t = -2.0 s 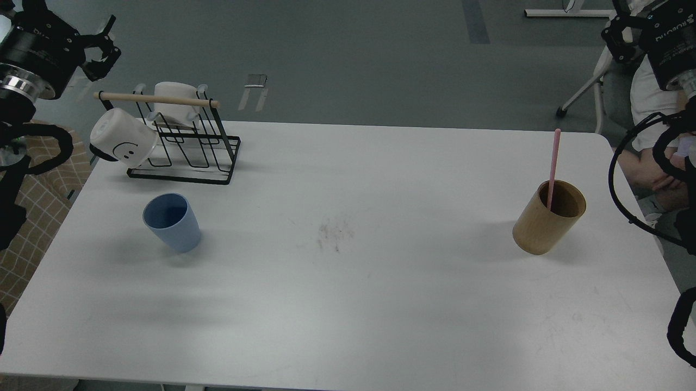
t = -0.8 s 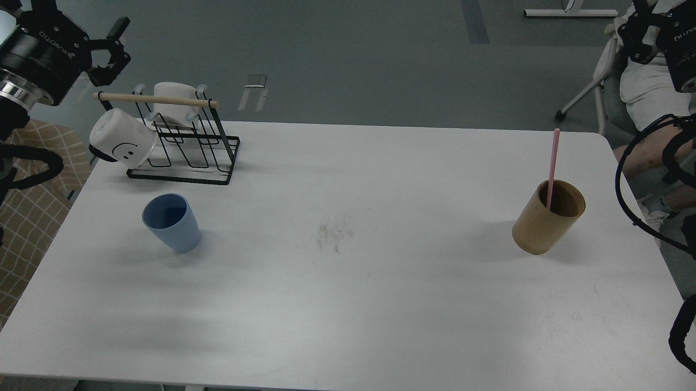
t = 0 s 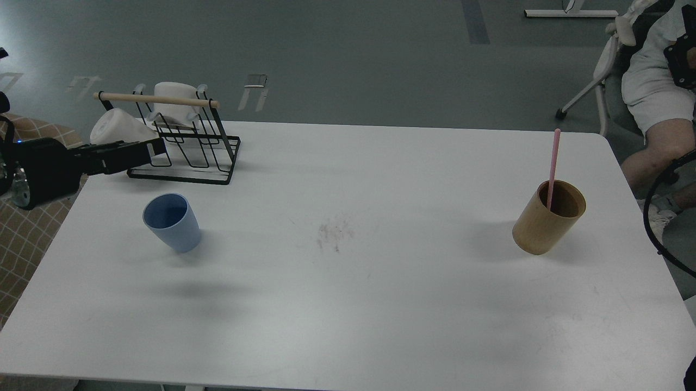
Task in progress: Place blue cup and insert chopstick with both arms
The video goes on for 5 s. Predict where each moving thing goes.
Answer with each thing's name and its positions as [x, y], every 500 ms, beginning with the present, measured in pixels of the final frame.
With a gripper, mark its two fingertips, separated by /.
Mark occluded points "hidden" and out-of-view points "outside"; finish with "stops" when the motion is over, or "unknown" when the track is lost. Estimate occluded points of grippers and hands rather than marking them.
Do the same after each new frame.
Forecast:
blue plastic cup: [172, 223] [172, 223] [173, 223] [173, 223] [187, 220] [252, 153] [324, 197] [341, 219] [346, 224] stops
robot's left gripper: [160, 137]/[126, 142] [196, 214]/[165, 204] [193, 225]/[172, 219] [188, 218]/[187, 217] [196, 217]/[196, 217] [254, 143]/[254, 143] [347, 201]/[347, 201] [357, 226]/[356, 224] [380, 228]/[351, 199] [320, 59]/[292, 76] outside/[125, 24]
robot's right gripper: outside/[688, 1] outside outside outside outside outside outside outside outside outside outside

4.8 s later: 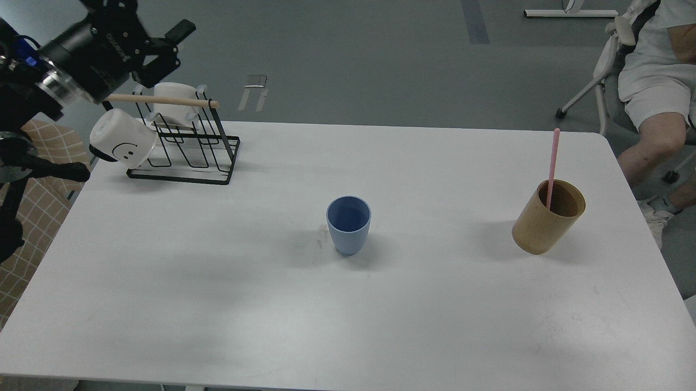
pink chopstick: [551, 187] [551, 187] [551, 187] [551, 187] [551, 187] [546, 184] [545, 156] [547, 87] [486, 79] [389, 124] [337, 158]
robot's left gripper: outside/[174, 19] outside/[132, 47] [80, 4]/[142, 51] [83, 6]/[144, 52] [83, 6]/[144, 52] [80, 5]/[141, 51] [73, 1]/[136, 47] outside/[134, 46] outside/[133, 46] outside/[125, 45] [59, 2]/[124, 48]
robot's right gripper: outside [661, 52]/[688, 75] [547, 141]/[588, 148] [545, 157]/[573, 162] [541, 165]/[552, 166] [545, 167]/[545, 167] [542, 162]/[542, 162] [595, 70]/[595, 70] [449, 27]/[449, 27] [341, 111]/[341, 111] [327, 139]/[327, 139]

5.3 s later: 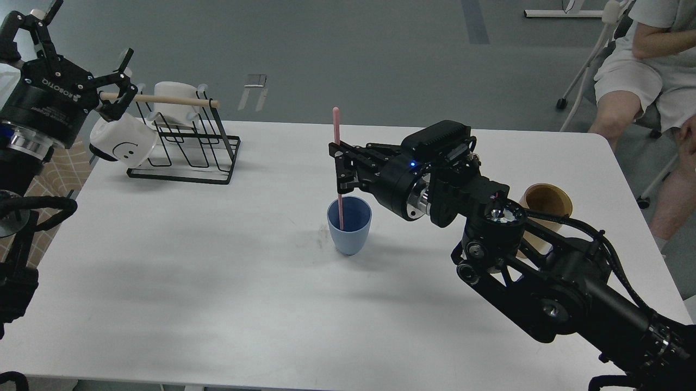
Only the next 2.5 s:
pink chopstick: [339, 171] [343, 193] stops
robot's left gripper: [59, 3]/[124, 49] [57, 3]/[123, 48] [54, 4]/[120, 49] [56, 12]/[120, 57] [55, 16]/[120, 60] [42, 22]/[108, 65]
robot's right gripper: [325, 154]/[336, 150] [314, 158]/[357, 142] outside/[444, 12] outside outside outside/[601, 9]

